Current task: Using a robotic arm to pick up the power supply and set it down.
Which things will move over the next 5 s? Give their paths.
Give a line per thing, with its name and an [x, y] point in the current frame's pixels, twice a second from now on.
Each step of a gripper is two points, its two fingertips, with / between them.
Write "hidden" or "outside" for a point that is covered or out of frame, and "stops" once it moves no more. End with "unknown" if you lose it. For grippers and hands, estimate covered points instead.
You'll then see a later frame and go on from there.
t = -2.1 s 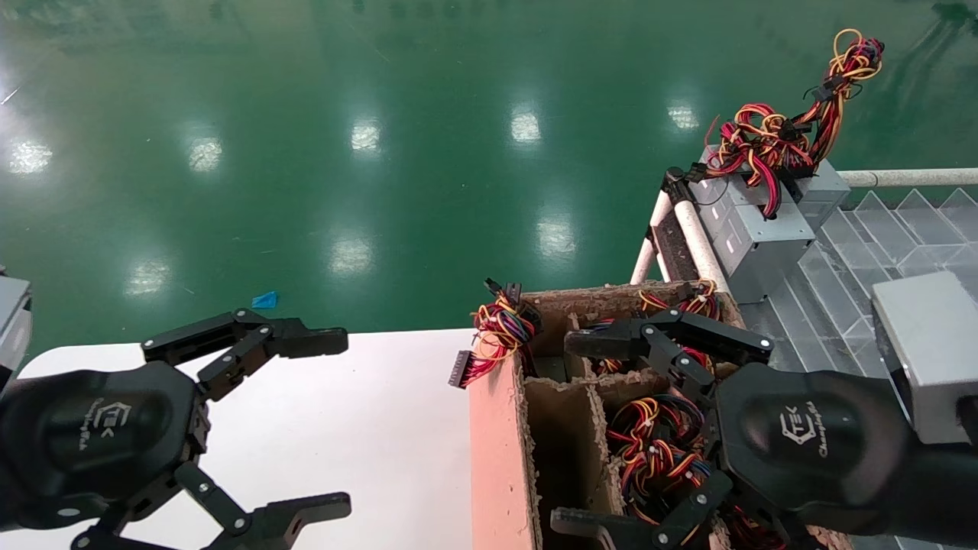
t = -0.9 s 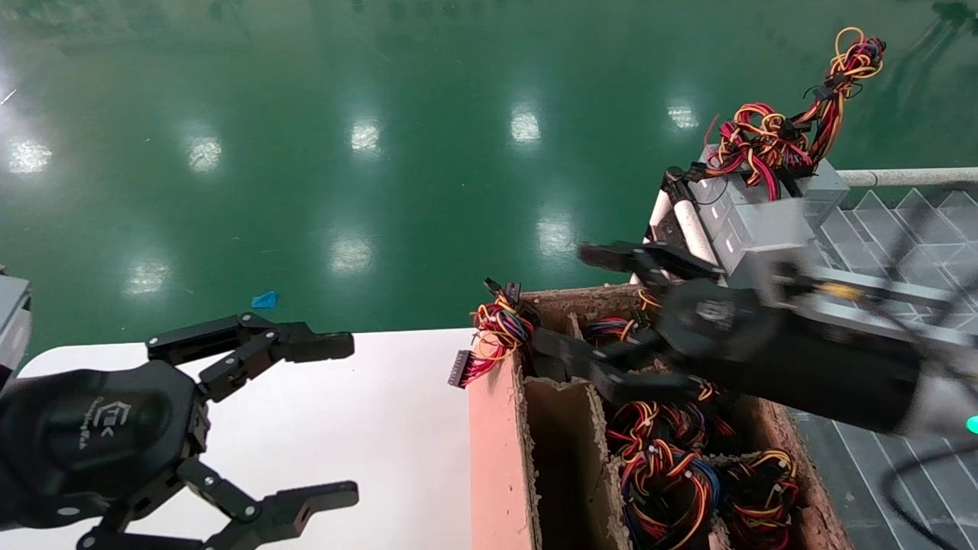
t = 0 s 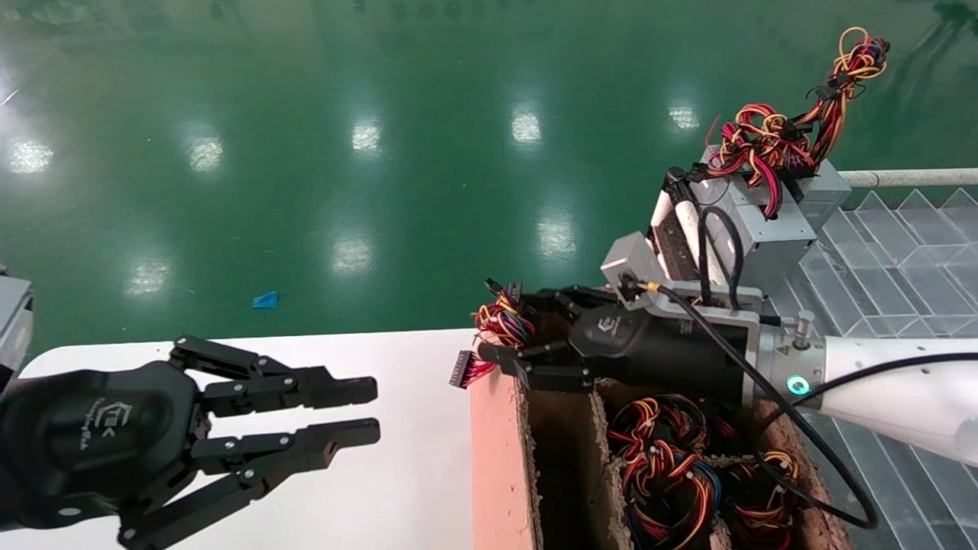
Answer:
grey power supply with coloured cables: [523, 350] [523, 351] [530, 342] [554, 273] [631, 175] [818, 150] [894, 200] [905, 208] [912, 212] [890, 212] [851, 207]
robot's left gripper: [374, 440]/[373, 392] [376, 421]/[376, 409] stops
robot's right gripper: [487, 370]/[514, 324] [499, 367]/[515, 340] [508, 328]/[515, 318] [549, 208]/[554, 199] [682, 21]/[691, 9] outside outside outside outside [960, 95]/[970, 89] [860, 95]/[868, 89]

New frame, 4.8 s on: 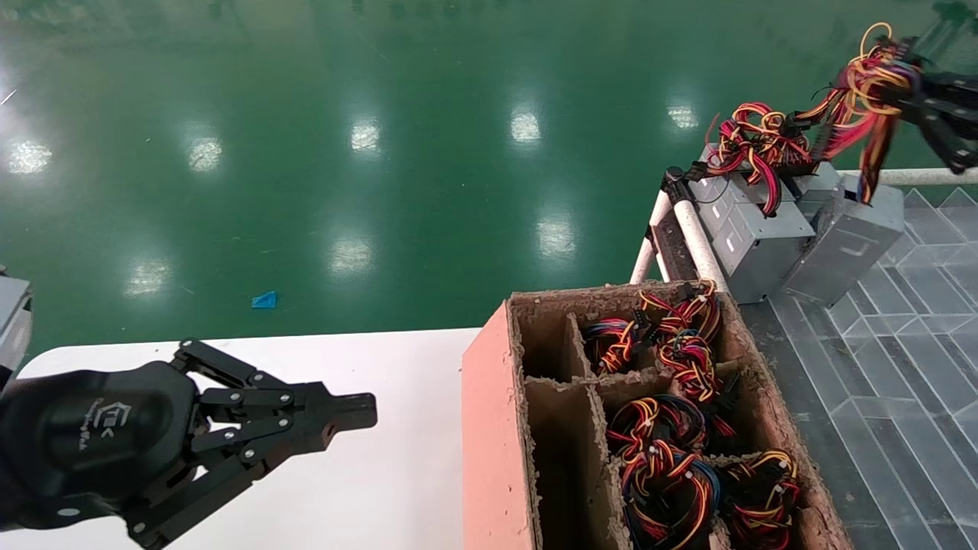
grey power supply with coloured cables: [851, 209] [850, 205] [837, 212] [824, 218] [819, 218] [819, 225] [816, 227] stops
robot's left gripper: [376, 419]/[376, 411] [376, 419]/[376, 411] [376, 419]/[376, 411] [376, 419]/[376, 411] [376, 419]/[376, 411] [376, 419]/[376, 411] [376, 419]/[376, 411] [376, 419]/[376, 411] [376, 421]/[376, 409] [373, 442]/[373, 390] [359, 481]/[360, 362]
robot's right gripper: [884, 103]/[892, 97] [889, 90]/[898, 84] [928, 103]/[937, 97] [827, 135]/[834, 130] [802, 138]/[809, 131] [805, 141]/[824, 124] [814, 85]/[862, 43] [805, 73]/[874, 10] [741, 130]/[798, 60] [665, 232]/[702, 152] [594, 409]/[608, 298]

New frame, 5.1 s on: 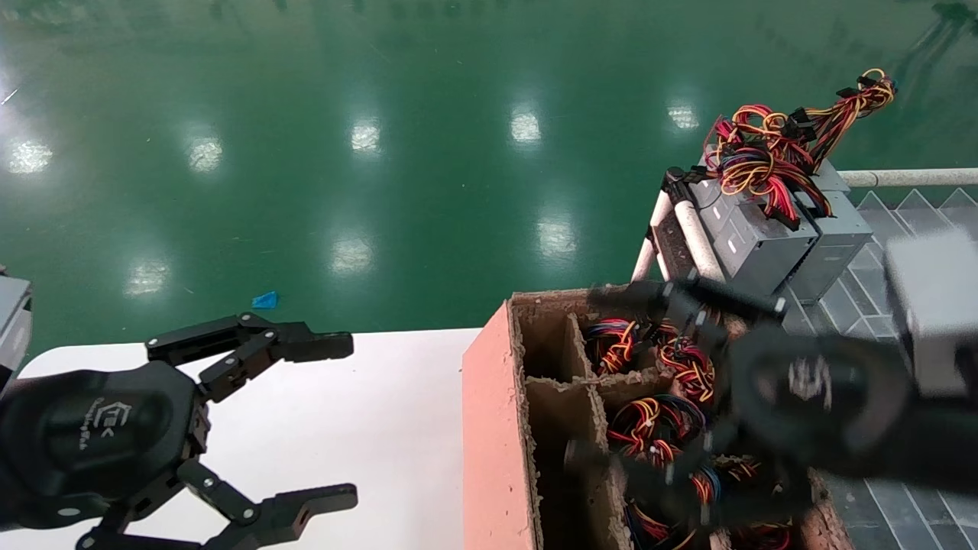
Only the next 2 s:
robot's left gripper: [356, 486]/[358, 358] [344, 504]/[348, 347] stops
robot's right gripper: [582, 455]/[592, 333] outside/[561, 416] [567, 546]/[567, 399] [567, 538]/[569, 393] [568, 535]/[570, 391]

